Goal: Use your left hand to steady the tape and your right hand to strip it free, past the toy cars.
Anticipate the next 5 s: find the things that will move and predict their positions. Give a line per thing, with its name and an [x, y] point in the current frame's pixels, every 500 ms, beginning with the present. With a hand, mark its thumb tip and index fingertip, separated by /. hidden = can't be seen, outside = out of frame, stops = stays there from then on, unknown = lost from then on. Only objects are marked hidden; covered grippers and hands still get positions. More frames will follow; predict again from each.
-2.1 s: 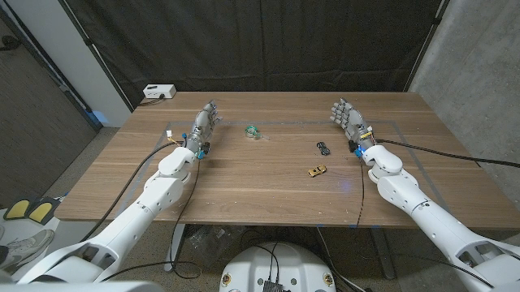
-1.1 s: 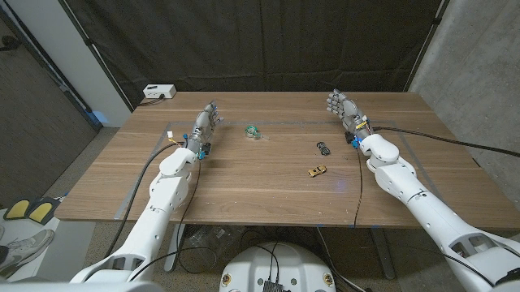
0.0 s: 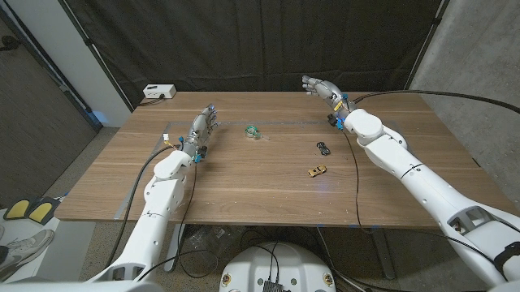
right robot hand: [312, 91]/[304, 77] [302, 91]/[291, 80] [293, 91]/[280, 84] [286, 92]/[273, 87] [280, 94]/[268, 91] [276, 97]/[263, 94] [272, 100]/[260, 97] [266, 102]/[258, 101] [261, 106]/[256, 105] [256, 111]/[254, 109] [252, 116]/[254, 112]

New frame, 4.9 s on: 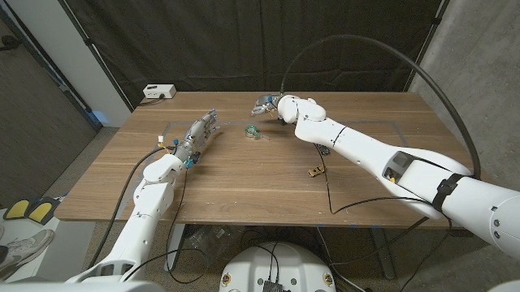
roll of clear tape with green core: [253, 131] [253, 131] [253, 131] [252, 131] [252, 131] [254, 130] [255, 129] [256, 126] [255, 122] [254, 116] [253, 109]
right robot hand: [252, 115]/[253, 111] [251, 119]/[254, 115] [251, 123]/[254, 119] [249, 127]/[255, 122] [249, 130]/[257, 125] [251, 131]/[257, 126] [254, 131]/[257, 125] [255, 130]/[255, 122] [255, 125]/[253, 118] [257, 119]/[252, 111] [256, 111]/[250, 105]

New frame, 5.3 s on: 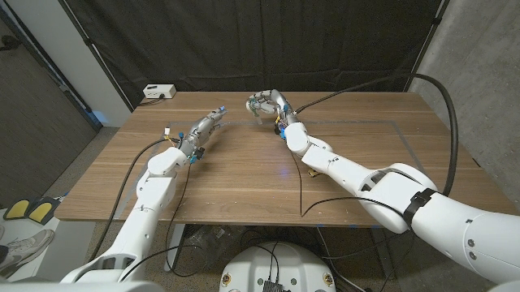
roll of clear tape with green core: [253, 105] [251, 99] [249, 95] [246, 92] [243, 91] [241, 90] [239, 89] [241, 88] [243, 86] [245, 85] [248, 83]
left robot hand: [220, 124]/[223, 108] [229, 117]/[227, 106] [233, 112]/[230, 104] [238, 112]/[234, 105] [240, 112]/[237, 105] [240, 111]/[238, 104] [239, 110]/[239, 103] stops
right robot hand: [255, 106]/[249, 101] [255, 100]/[250, 94] [254, 96]/[249, 89] [251, 94]/[246, 87] [248, 93]/[245, 85] [246, 92]/[243, 84] [244, 91]/[242, 83] [245, 91]/[243, 82] [246, 91]/[245, 82] [248, 91]/[247, 81] [249, 89]/[250, 79]

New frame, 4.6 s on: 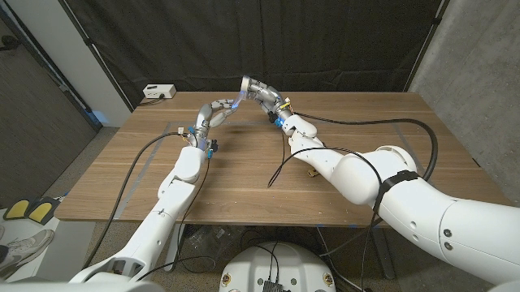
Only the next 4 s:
left robot hand: [236, 109]/[235, 103] [236, 109]/[235, 104] [237, 109]/[236, 104] [237, 109]/[234, 103] [239, 110]/[230, 97] [247, 118]/[232, 100] [250, 123]/[240, 108] [242, 116]/[232, 102] [237, 111]/[227, 98]

